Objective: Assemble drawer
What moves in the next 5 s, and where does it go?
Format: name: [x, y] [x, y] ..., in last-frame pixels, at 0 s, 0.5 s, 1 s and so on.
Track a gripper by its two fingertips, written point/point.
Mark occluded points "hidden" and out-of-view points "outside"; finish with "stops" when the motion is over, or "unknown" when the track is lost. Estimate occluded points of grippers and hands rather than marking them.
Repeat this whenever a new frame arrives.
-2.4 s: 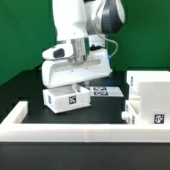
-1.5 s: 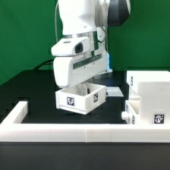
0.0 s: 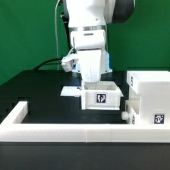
white drawer tray with knob: [101, 96] [106, 97] [109, 97] [114, 97] [116, 98] [116, 98] [117, 99] [118, 99] [118, 99] [119, 99] [122, 99]
gripper: [91, 94]/[91, 94] [95, 94]/[95, 93] [100, 94]/[99, 94] [104, 94]/[104, 94] [107, 95]/[107, 95] [107, 96]/[106, 95] [106, 97]/[106, 96] [109, 97]/[109, 97] [111, 97]/[111, 96] [109, 97]/[109, 97] [113, 97]/[113, 97]

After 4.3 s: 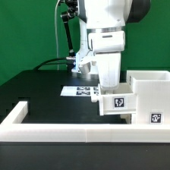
white drawer tray with knob: [118, 99] [121, 99] [124, 99] [124, 99] [124, 99] [124, 99] [124, 99] [124, 99] [125, 99] [128, 99] [133, 99]
gripper: [109, 97]/[109, 96] [112, 97]/[112, 97] [115, 97]/[115, 97] [114, 97]/[114, 97] [114, 97]/[113, 92] [111, 86]/[109, 80] [96, 82]/[96, 75] [95, 90]/[95, 82] [93, 101]/[94, 92] [99, 102]/[99, 93] [107, 103]/[104, 94]

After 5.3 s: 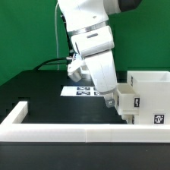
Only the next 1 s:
white drawer tray with knob: [135, 99] [147, 99] [152, 99]
gripper: [110, 105]/[106, 95] [121, 105]/[115, 96] [126, 105]/[120, 95]

